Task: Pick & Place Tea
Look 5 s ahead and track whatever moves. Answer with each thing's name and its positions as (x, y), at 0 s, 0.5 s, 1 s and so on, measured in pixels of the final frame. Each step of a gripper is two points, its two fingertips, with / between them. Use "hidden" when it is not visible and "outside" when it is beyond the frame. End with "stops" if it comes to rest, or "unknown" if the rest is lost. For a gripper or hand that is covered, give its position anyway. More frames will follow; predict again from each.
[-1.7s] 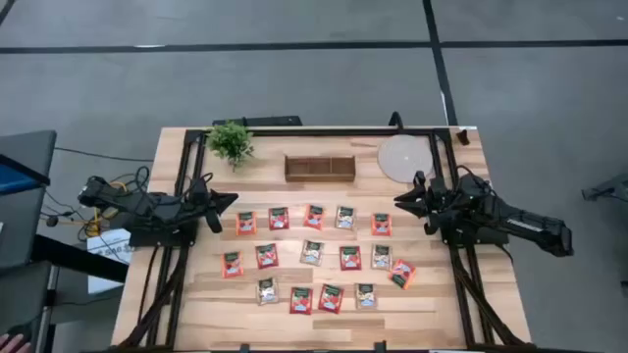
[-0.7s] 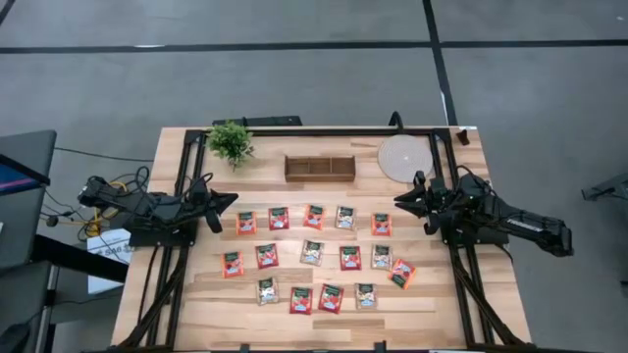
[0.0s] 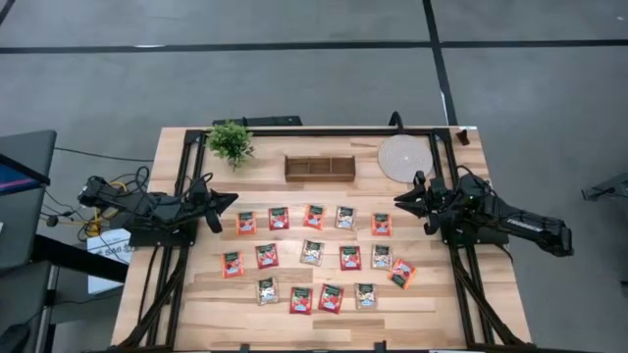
robot's right gripper: (394, 204)/(393, 200) (394, 204)/(393, 200) (394, 204)/(393, 200) (394, 204)/(394, 200) (397, 193)/(396, 190) (395, 199)/(396, 197) (392, 212)/(392, 210) (384, 216)/(387, 210) (378, 213)/(380, 207) stops

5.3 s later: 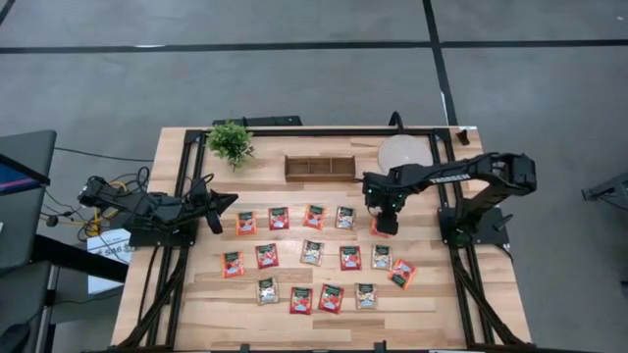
orange tea bag: (381, 226) (381, 224) (377, 216) (371, 203) hidden hidden hidden hidden hidden hidden (341, 163)
robot's right gripper: (382, 221)/(383, 213) (382, 220)/(383, 211) (383, 216)/(384, 213) (381, 212)/(381, 211) (360, 175)/(360, 175) (342, 150)/(342, 150) (342, 152)/(342, 152) (344, 148)/(344, 148) (341, 152)/(341, 152) (344, 151)/(344, 146) (373, 191)/(373, 185)

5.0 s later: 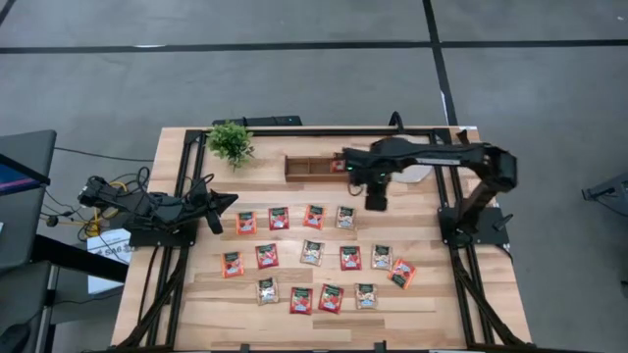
orange tea bag: (401, 274) (401, 274) (401, 274) hidden hidden hidden hidden (419, 256) stops
robot's right gripper: (373, 191)/(373, 185) (407, 237)/(409, 232) (404, 270)/(405, 264) (402, 277)/(402, 271) (406, 269)/(406, 263) (413, 265)/(414, 260) (414, 261)/(419, 258) (416, 252)/(421, 251) (409, 246)/(414, 245) (406, 244)/(407, 239) (407, 252)/(405, 246)

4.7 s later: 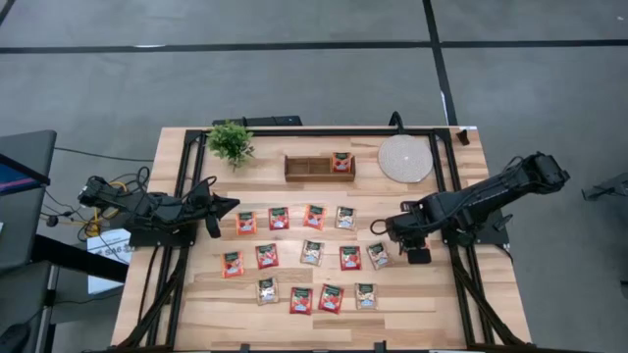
orange tea bag: (417, 252) (417, 251) (413, 248) (403, 239) (393, 225) (389, 221) stops
robot's right gripper: (406, 242)/(405, 237) (407, 252)/(406, 247) (408, 254)/(408, 249) (395, 238)/(398, 234) (385, 219)/(389, 218) (381, 211)/(385, 208) (386, 213)/(389, 210) (390, 215)/(393, 211) (379, 210)/(381, 206) (387, 224)/(388, 220) (378, 218)/(380, 214)

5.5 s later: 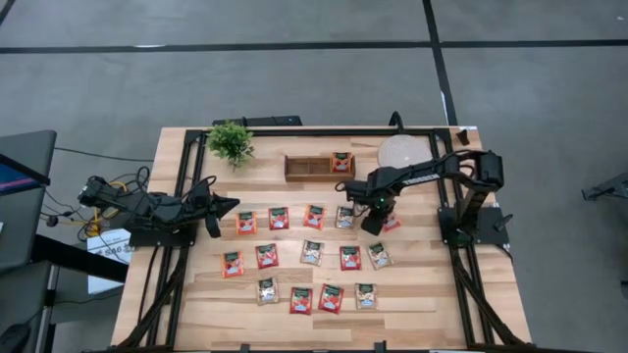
orange tea bag: (389, 221) (384, 216) (380, 212) (377, 210) (377, 210) (378, 210) (379, 209) (379, 209) (375, 200) (366, 185) (357, 170)
robot's right gripper: (380, 218)/(382, 214) (375, 204)/(378, 202) (376, 201)/(379, 198) (379, 196)/(380, 192) (376, 203)/(379, 194) (379, 205)/(381, 197) (380, 206)/(382, 202) (383, 206)/(384, 203) (384, 206)/(386, 203) (383, 200)/(383, 200) (369, 176)/(369, 176)

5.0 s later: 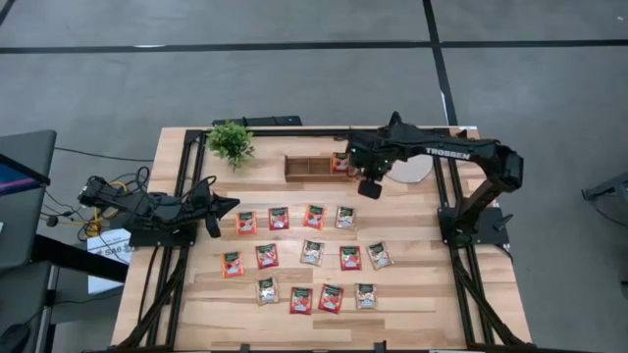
orange tea bag: (357, 170) (344, 155) (338, 157) (341, 157) (339, 159) stops
robot's right gripper: (369, 176)/(369, 176) (353, 148)/(353, 148) (344, 151)/(344, 151) (349, 151)/(349, 151) (346, 153)/(346, 153) (346, 154)/(346, 154) (345, 157)/(345, 153) (341, 150)/(341, 147) (345, 159)/(344, 154) stops

